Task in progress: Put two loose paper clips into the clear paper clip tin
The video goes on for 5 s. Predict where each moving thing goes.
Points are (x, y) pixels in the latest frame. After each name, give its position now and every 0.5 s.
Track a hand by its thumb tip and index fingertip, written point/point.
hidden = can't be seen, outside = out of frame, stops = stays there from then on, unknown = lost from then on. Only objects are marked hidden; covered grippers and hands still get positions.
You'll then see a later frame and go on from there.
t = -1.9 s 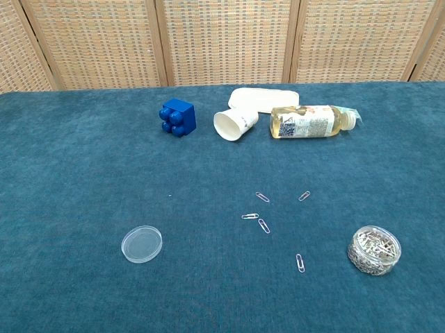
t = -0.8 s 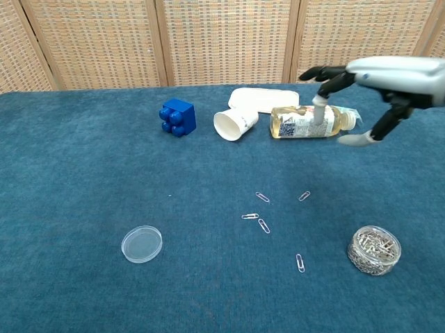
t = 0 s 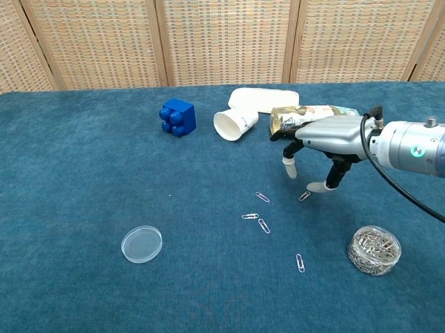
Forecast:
silver paper clip: (305, 196) (305, 196) (305, 196) (309, 192) (316, 189) (316, 183) (308, 182) (323, 206) (346, 227) (354, 235) hidden
right robot hand: (308, 187)/(293, 177) (298, 198)/(285, 188) (300, 202)/(288, 194) (306, 198)/(297, 193) (313, 195)/(308, 193) (312, 187)/(309, 186) (305, 186)/(301, 186) (320, 212)/(316, 213) (345, 233)/(340, 234) (352, 241)/(348, 242) (359, 243)/(351, 240)

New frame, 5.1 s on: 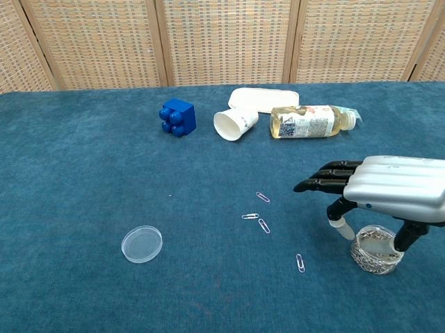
silver paper clip: (250, 216) (250, 216) (250, 216) (250, 216) (250, 216) (250, 216) (252, 216) (255, 216) (257, 216) (261, 199) (311, 203)
right robot hand: (361, 243)/(352, 239) (347, 206)/(334, 193) (307, 169)/(293, 153) (270, 187)/(257, 172) (240, 203)/(230, 191) (236, 213)/(228, 203) (245, 217)/(239, 208) (252, 219)/(247, 212) (253, 220)/(254, 216) (256, 204)/(259, 200) (307, 208)/(309, 204)

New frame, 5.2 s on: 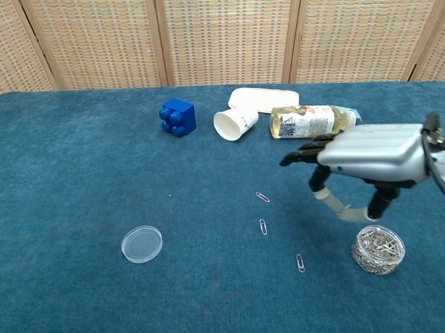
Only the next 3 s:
silver paper clip: (344, 211) (370, 226) (373, 238) hidden hidden hidden hidden
right robot hand: (340, 216)/(342, 212) (365, 231)/(369, 226) (369, 241)/(371, 237) (375, 247)/(367, 239) (389, 218)/(368, 201) outside outside

